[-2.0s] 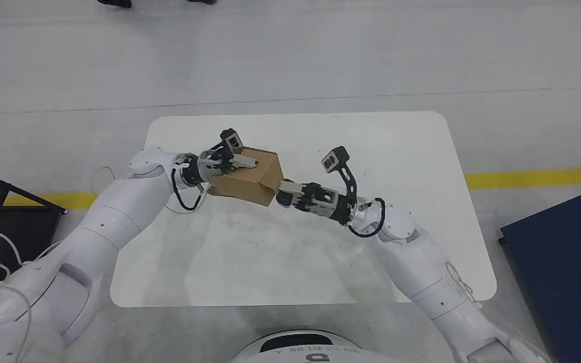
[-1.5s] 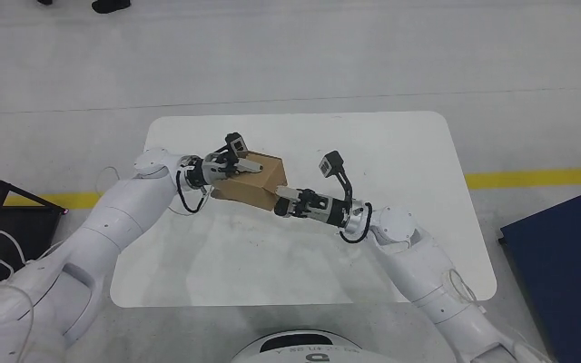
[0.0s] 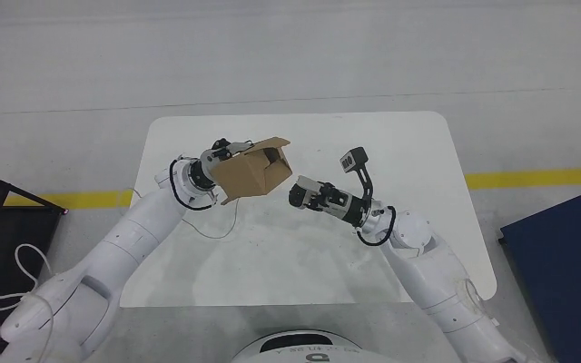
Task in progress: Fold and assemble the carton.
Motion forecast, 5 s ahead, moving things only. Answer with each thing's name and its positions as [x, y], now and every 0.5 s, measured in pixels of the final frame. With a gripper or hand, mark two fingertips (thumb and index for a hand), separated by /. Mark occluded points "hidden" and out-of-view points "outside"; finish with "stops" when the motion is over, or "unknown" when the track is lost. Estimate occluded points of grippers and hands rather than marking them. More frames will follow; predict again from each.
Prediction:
brown cardboard carton: [251, 171] [256, 174] [266, 216] [263, 212] [260, 209] [259, 207] [259, 208] [258, 208] [255, 204] [260, 204] [276, 211]
robot's left gripper: [255, 146]/[254, 146] [261, 152]/[260, 151] [279, 196]/[279, 195] [273, 190]/[272, 189] [272, 187]/[272, 187] [271, 186]/[271, 186] [273, 189]/[273, 188] [274, 189]/[274, 189] [267, 183]/[266, 183] [266, 182]/[266, 181] [281, 191]/[281, 190]
robot's right gripper: [303, 178]/[291, 190] [328, 156]/[309, 171] [317, 161]/[312, 163] [300, 189]/[296, 180] [291, 199]/[292, 188] [286, 204]/[291, 191] [282, 202]/[292, 189] [278, 201]/[292, 187] [298, 197]/[302, 182] [304, 192]/[306, 178] [348, 179]/[348, 166]

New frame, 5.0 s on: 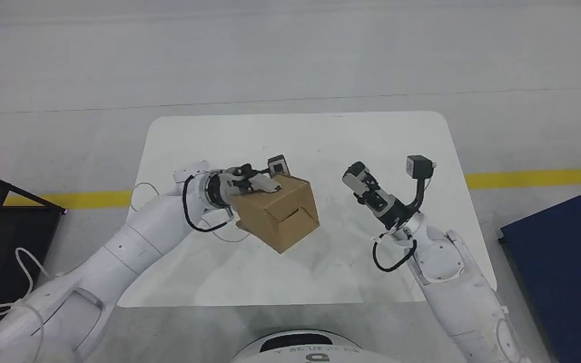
brown cardboard carton: [276, 211] [286, 220] [285, 217] [279, 204] [276, 194] [284, 191] [285, 191] [280, 208] [281, 198] [281, 189] [281, 189]
robot's left gripper: [281, 191]/[281, 190] [292, 201]/[291, 200] [307, 193]/[307, 192] [290, 192]/[291, 192] [283, 197]/[299, 204] [292, 151]/[347, 166] [245, 188]/[297, 201] [211, 249]/[262, 257] [215, 247]/[264, 244] [222, 236]/[268, 218] [239, 208]/[259, 194]
robot's right gripper: [348, 179]/[348, 166] [352, 177]/[353, 164] [354, 174]/[356, 162] [375, 161]/[385, 159] [391, 158]/[399, 158] [361, 168]/[379, 162] [295, 190]/[334, 166] [282, 200]/[322, 173] [279, 212]/[316, 181] [272, 246]/[295, 202] [288, 230]/[317, 189]

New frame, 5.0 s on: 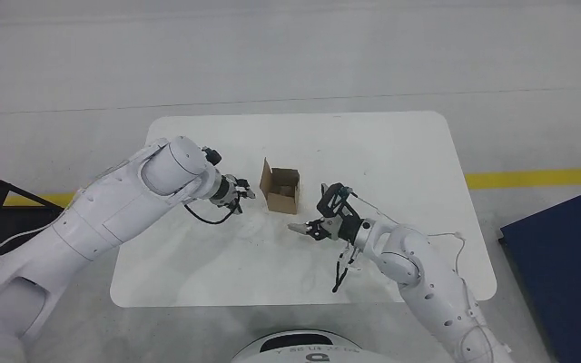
brown cardboard carton: [281, 189] [282, 189] [303, 194] [319, 196] [322, 193] [324, 187] [323, 191] [327, 191] [331, 191] [333, 193] [335, 195]
robot's left gripper: [239, 208]/[259, 194] [246, 197]/[271, 173] [267, 190]/[294, 172] [284, 181]/[316, 159] [267, 185]/[301, 156] [247, 200]/[278, 168] [252, 208]/[286, 181] [268, 200]/[304, 194] [290, 190]/[314, 188] [290, 186]/[329, 182] [286, 177]/[322, 170]
robot's right gripper: [288, 230]/[317, 189] [291, 193]/[331, 166] [318, 188]/[361, 165] [320, 188]/[354, 170] [330, 182]/[332, 181] [339, 179]/[339, 179] [320, 184]/[356, 178] [361, 180]/[386, 188] [337, 186]/[361, 189] [334, 189]/[354, 190] [344, 189]/[345, 189]

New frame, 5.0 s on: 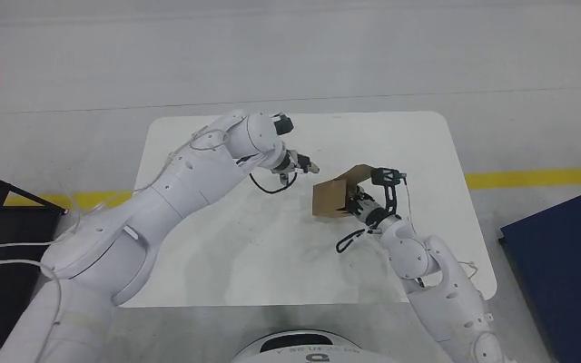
brown cardboard carton: [335, 195] [325, 191] [320, 191] [314, 191] [308, 186] [301, 183] stops
robot's left gripper: [286, 177]/[322, 170] [277, 191]/[306, 183] [271, 192]/[305, 186] [282, 190]/[312, 187] [296, 189]/[296, 189] [282, 187]/[295, 187] [234, 181]/[277, 164] [252, 173]/[295, 153] [250, 189]/[296, 183] [253, 187]/[299, 181] [252, 192]/[297, 186]
robot's right gripper: [344, 189]/[345, 189] [316, 188]/[344, 189] [327, 187]/[341, 188] [322, 190]/[336, 190] [319, 191]/[333, 190] [322, 194]/[339, 189] [305, 205]/[333, 189] [300, 203]/[335, 184] [295, 210]/[326, 189] [302, 199]/[332, 180] [302, 193]/[315, 185]

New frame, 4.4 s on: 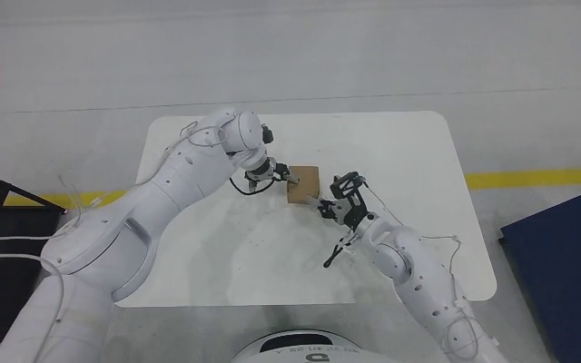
brown cardboard carton: [303, 185] [303, 185] [303, 185] [302, 185] [300, 182] [293, 184] [289, 187] [289, 187] [291, 184] stops
robot's left gripper: [253, 187]/[299, 181] [252, 193]/[298, 187] [249, 180]/[293, 170] [238, 188]/[275, 168] stops
robot's right gripper: [303, 201]/[334, 180] [302, 192]/[315, 184] [301, 208]/[333, 178] [301, 209]/[323, 169] [295, 196]/[315, 159] [302, 176]/[302, 176] [279, 198]/[306, 164] [278, 190]/[309, 155] [282, 180]/[300, 160] stops

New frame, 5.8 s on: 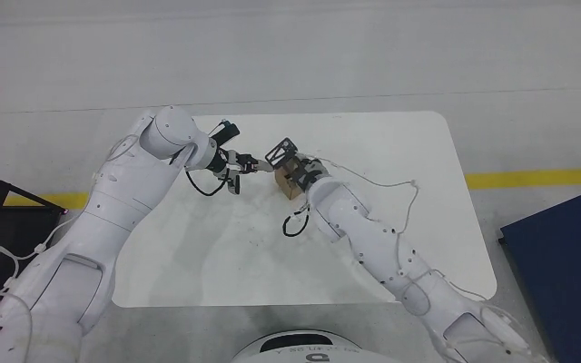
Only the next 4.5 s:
robot's left gripper: [238, 188]/[275, 168] [238, 188]/[275, 168] [238, 188]/[276, 170] [233, 194]/[277, 183] [236, 185]/[282, 176] [239, 184]/[287, 177] [240, 186]/[287, 180] [239, 182]/[287, 174] [236, 186]/[284, 182] [242, 174]/[284, 160]
robot's right gripper: [296, 163]/[298, 161] [281, 188]/[303, 167] [276, 180]/[311, 156] [298, 165]/[327, 157] [299, 168]/[323, 162] [300, 168]/[318, 164] [298, 171]/[314, 167] [299, 171]/[316, 167] [301, 168]/[318, 164] [308, 164]/[309, 163]

